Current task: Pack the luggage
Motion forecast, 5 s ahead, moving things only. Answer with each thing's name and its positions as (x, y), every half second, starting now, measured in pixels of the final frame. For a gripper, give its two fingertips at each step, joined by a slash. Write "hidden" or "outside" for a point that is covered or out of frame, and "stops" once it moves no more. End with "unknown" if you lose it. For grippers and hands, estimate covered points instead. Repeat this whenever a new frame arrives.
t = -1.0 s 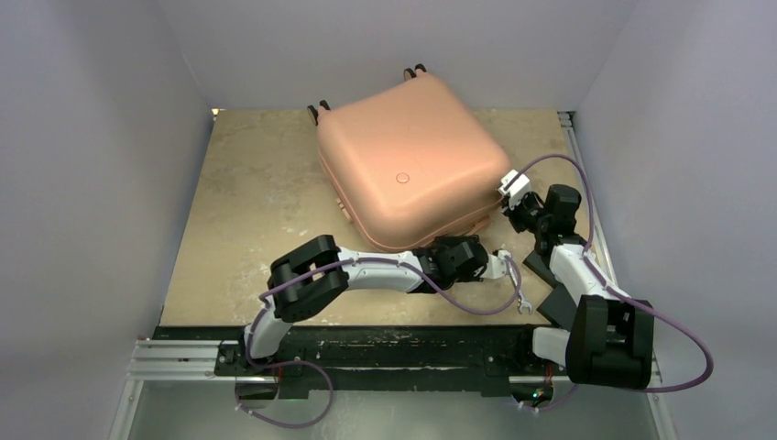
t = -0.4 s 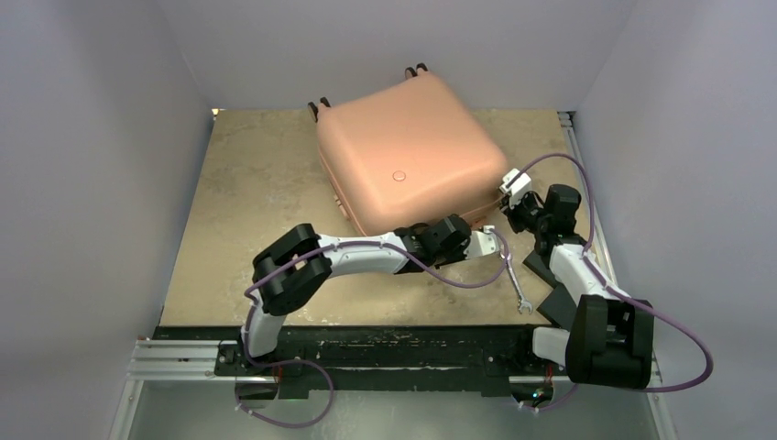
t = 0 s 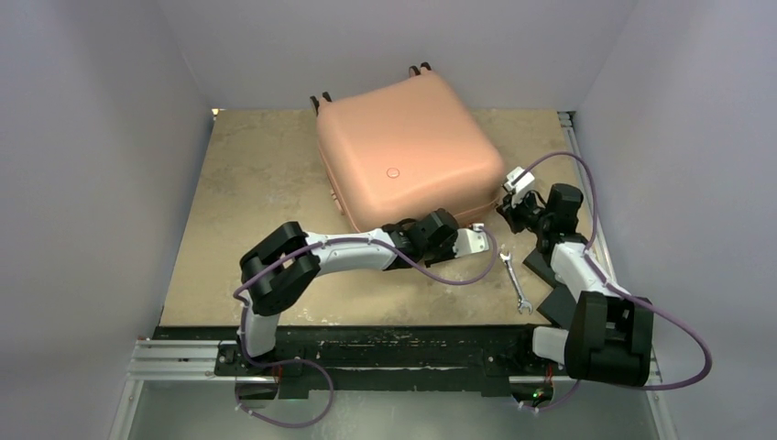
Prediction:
robot's left gripper: (440, 247)/(441, 251) (430, 252)/(431, 256) (425, 254)/(426, 258) (425, 254)/(426, 258) (426, 252)/(427, 256) (426, 253)/(427, 257) (426, 253)/(427, 257) (426, 254)/(426, 258) (425, 255)/(425, 259) stops
robot's right gripper: (499, 207)/(500, 207) (521, 194)/(521, 193) (508, 197)/(524, 183) (490, 224)/(503, 208) (479, 218)/(492, 202) (486, 215)/(498, 202) (491, 207)/(492, 206) (492, 205)/(492, 204) (494, 197)/(494, 197) (492, 187)/(492, 186) (487, 182)/(488, 182)

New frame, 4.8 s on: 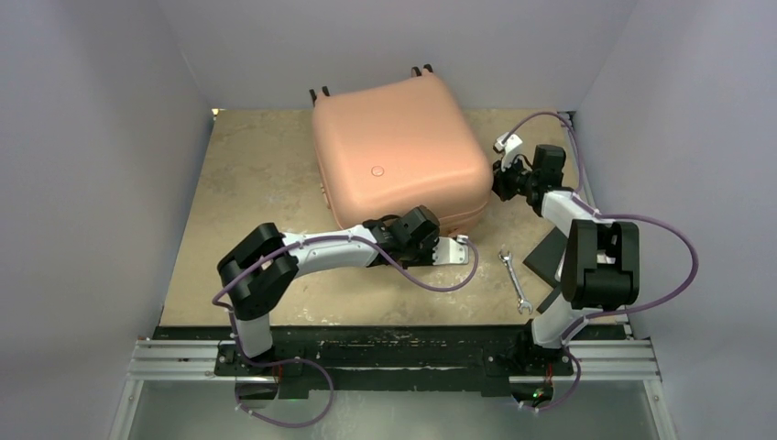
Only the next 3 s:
pink hard-shell suitcase: (401, 154) (396, 158) (389, 177) (387, 183) stops
robot's left gripper: (423, 259)/(423, 263) (414, 263)/(413, 267) (385, 284)/(384, 289) (383, 283)/(373, 319) (393, 241)/(386, 285) (320, 137)/(353, 171) (285, 154)/(316, 176)
robot's right gripper: (488, 182)/(489, 182) (484, 186)/(484, 186) (483, 187)/(500, 171) (488, 192)/(513, 167) (495, 163)/(527, 133) (479, 179)/(501, 142) (481, 187)/(502, 148)

